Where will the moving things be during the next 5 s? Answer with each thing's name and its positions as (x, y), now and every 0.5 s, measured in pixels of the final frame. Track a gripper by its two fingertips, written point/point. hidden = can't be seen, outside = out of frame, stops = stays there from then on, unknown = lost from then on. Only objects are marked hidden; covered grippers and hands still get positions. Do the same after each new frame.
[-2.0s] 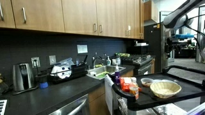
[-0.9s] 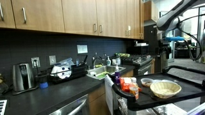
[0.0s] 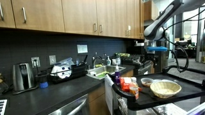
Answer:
gripper: (154, 68)/(144, 68) (150, 75)/(139, 73) (152, 81)/(140, 79) (152, 83)/(140, 81) (152, 83)/(141, 81) (152, 83)/(141, 81) (151, 83)/(140, 82) (150, 83)/(139, 81) (150, 85)/(139, 83) (148, 86)/(140, 84) (144, 86)/(142, 85)

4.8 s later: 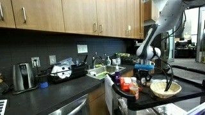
black plastic fork: (146, 83) (145, 84) (145, 82) (146, 81) (147, 81) (147, 81) (147, 80) (147, 79) (145, 81) (143, 83) (142, 84)
gripper: (146, 86)/(141, 85) (144, 86)/(142, 85) (144, 84)/(142, 84) (146, 83)/(144, 82) (146, 82)/(144, 81) (148, 82)/(146, 82) (150, 82)/(148, 81) (147, 79)/(145, 79) (145, 81)/(143, 81) (141, 83)/(140, 83) (141, 84)/(139, 84)

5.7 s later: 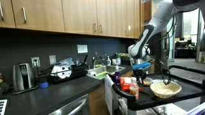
gripper: (143, 84)/(140, 85) (145, 82)/(137, 83) (148, 77)/(138, 79) (157, 75)/(146, 76) (165, 74)/(155, 75) (166, 75)/(155, 76) (165, 78)/(155, 79) (165, 80)/(155, 81) (166, 81)/(155, 81) (163, 83)/(156, 82) (160, 83)/(159, 83)

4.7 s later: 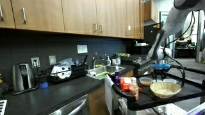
translucent round lid: (169, 81) (168, 81) (165, 81) (163, 78) (158, 75) (151, 74) (147, 77) (146, 79) stops
gripper: (162, 83)/(157, 83) (160, 83)/(159, 83) (160, 81)/(159, 81) (157, 76)/(157, 76) (152, 72)/(151, 72) (145, 72)/(144, 72) (141, 76)/(141, 76) (139, 79)/(139, 79) (141, 79)/(140, 79) stops

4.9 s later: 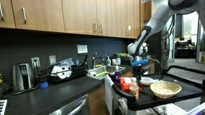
gripper: (141, 80)/(140, 80) (140, 80)/(140, 80) (141, 80)/(140, 80) (142, 79)/(137, 80) (142, 78)/(133, 80) (143, 80)/(134, 81) (146, 82)/(136, 83) (146, 85)/(139, 85) (146, 86)/(140, 86) (146, 87)/(141, 88) (144, 88)/(142, 88)

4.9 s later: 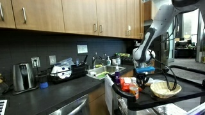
black plastic fork: (142, 87) (142, 86) (141, 83) (145, 81) (146, 78) (147, 76) (152, 79) (157, 83) (162, 86) (163, 91) (163, 91)
gripper: (144, 88)/(142, 88) (143, 87)/(141, 87) (141, 83)/(140, 84) (145, 82)/(143, 82) (145, 78)/(143, 78) (147, 77)/(145, 76) (151, 79)/(149, 78) (156, 82)/(154, 82) (159, 88)/(157, 88) (163, 89)/(155, 89) (164, 85)/(152, 84)

